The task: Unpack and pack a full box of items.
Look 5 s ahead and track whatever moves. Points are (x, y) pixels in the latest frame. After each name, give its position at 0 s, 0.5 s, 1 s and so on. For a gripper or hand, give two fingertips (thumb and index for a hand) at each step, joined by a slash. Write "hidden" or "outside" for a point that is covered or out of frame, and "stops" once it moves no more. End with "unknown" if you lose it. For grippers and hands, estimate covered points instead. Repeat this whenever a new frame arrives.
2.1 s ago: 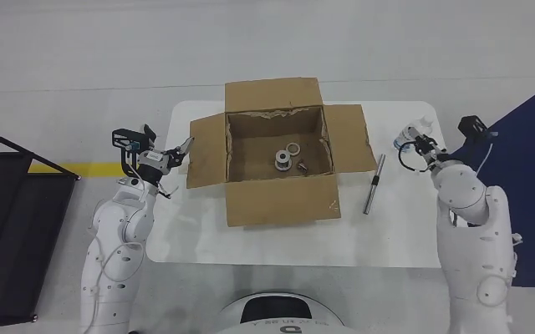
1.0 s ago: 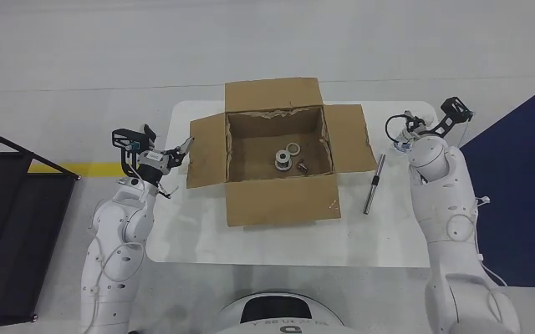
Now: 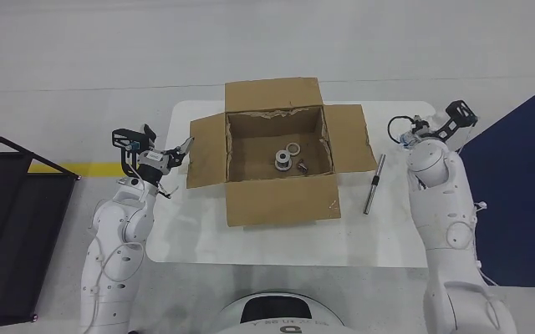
clear plastic water bottle: (419, 131) (409, 129) (360, 140) (306, 148) (304, 147) (303, 146) (300, 150) (299, 154) stops
robot's right gripper: (417, 115)/(430, 129) (426, 108)/(435, 120) (350, 137)/(364, 132) (291, 145)/(310, 136) (289, 138)/(310, 132) (287, 137)/(308, 130) (286, 139)/(307, 132) (275, 140)/(319, 129) (262, 161)/(304, 143) (259, 146)/(304, 133) (339, 145)/(381, 145)

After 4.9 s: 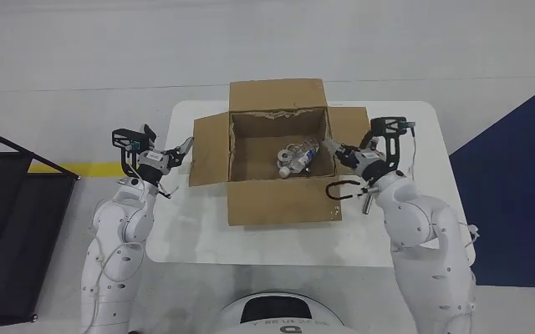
robot's right gripper: (321, 140)/(365, 136) (379, 164)/(415, 173) (376, 174)/(405, 182) (366, 175)/(387, 179) (364, 174)/(382, 177) (367, 175)/(380, 177) (378, 179)/(379, 179) (385, 176)/(385, 177) (369, 174)/(388, 178) (374, 177)/(388, 180) (379, 178)/(381, 178)

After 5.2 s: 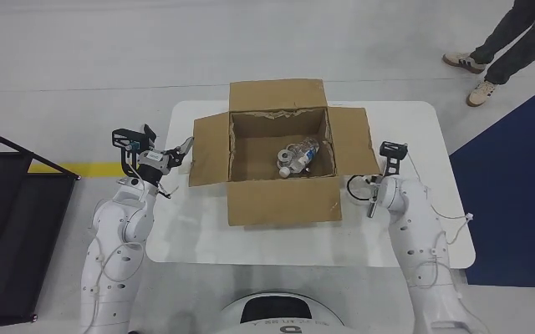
metal rod with black band: (379, 186) (384, 177) (392, 169) (403, 164) (408, 162) (376, 146) (319, 121) (286, 121) (274, 134) (270, 140) (267, 143)
robot's right gripper: (380, 177)/(383, 177) (388, 167)/(390, 168) (390, 159)/(390, 160) (411, 149)/(409, 150) (409, 146)/(407, 147) (388, 132)/(386, 133) (315, 103)/(314, 105) (284, 109)/(284, 110) (270, 127)/(271, 128) (268, 134)/(269, 135) (267, 134)/(274, 135)

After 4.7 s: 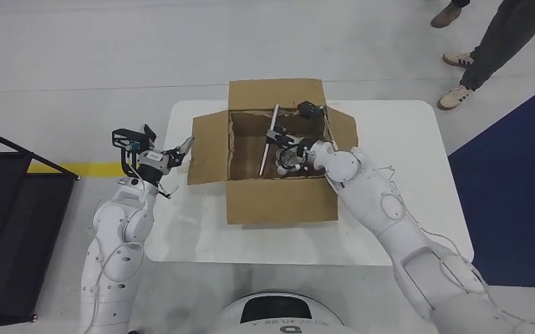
robot's left gripper: (146, 128)/(195, 141) (146, 128)/(195, 141) (146, 128)/(195, 141) (146, 128)/(195, 141) (146, 128)/(195, 141) (133, 134)/(183, 143) (129, 148)/(173, 163) (161, 143)/(200, 164) (153, 115)/(197, 133) (202, 113)/(242, 145) (202, 123)/(240, 153)
robot's right gripper: (267, 133)/(269, 133) (266, 133)/(276, 134) (314, 109)/(318, 112) (354, 102)/(348, 115) (341, 112)/(348, 126) (356, 112)/(364, 127) (374, 114)/(378, 137) (377, 117)/(379, 140) (377, 117)/(378, 140) (377, 117)/(378, 140) (385, 119)/(385, 145)

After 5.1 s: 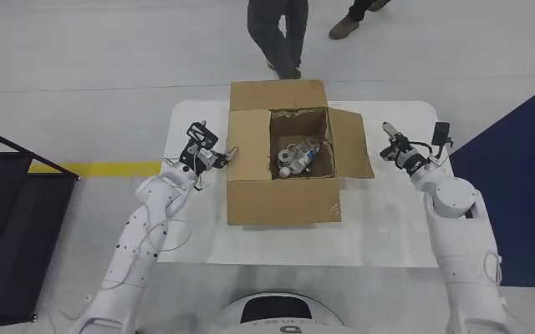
cardboard box: (283, 153) (283, 153) (283, 153) (283, 153) (283, 153) (283, 153) (282, 154) (277, 165) stops
passerby's hand: outside (208, 13)/(221, 17) outside (103, 14)/(113, 24) outside outside outside outside outside outside outside
robot's left gripper: (203, 124)/(240, 153) (199, 121)/(238, 149) (196, 121)/(235, 148) (186, 123)/(227, 147) (183, 118)/(226, 140) (182, 116)/(226, 139) (182, 116)/(226, 139) (182, 116)/(226, 139) (182, 116)/(226, 139) (182, 116)/(226, 139) (184, 141)/(220, 181)
robot's right gripper: (385, 122)/(386, 148) (376, 121)/(369, 147) (382, 119)/(357, 142) (314, 117)/(321, 138) (301, 113)/(317, 132) (335, 82)/(339, 113) (334, 60)/(333, 100) (329, 56)/(313, 96) (304, 77)/(303, 111) (296, 93)/(300, 120) (296, 93)/(300, 120)

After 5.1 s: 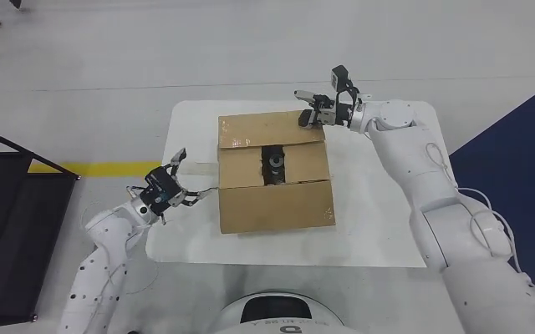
cardboard box: (275, 169) (275, 169) (273, 158) (273, 157) (273, 157) (275, 156) (284, 154) (292, 152) stops
clear tape strip: (198, 169) (198, 169) (198, 169) (198, 169) (198, 169) (201, 167) (215, 159) (224, 155) (226, 154) (229, 151) (228, 134)
robot's left gripper: (183, 148)/(217, 190) (205, 168)/(222, 215) (189, 135)/(224, 179) (209, 126)/(242, 164) (201, 116)/(240, 153) (175, 123)/(216, 148) (204, 113)/(240, 143) (208, 107)/(243, 139) (202, 141)/(232, 177) (210, 127)/(241, 160) (201, 110)/(239, 140)
robot's right gripper: (296, 93)/(300, 120) (296, 93)/(300, 120) (296, 93)/(300, 120) (296, 93)/(300, 120) (296, 121)/(303, 145) stops

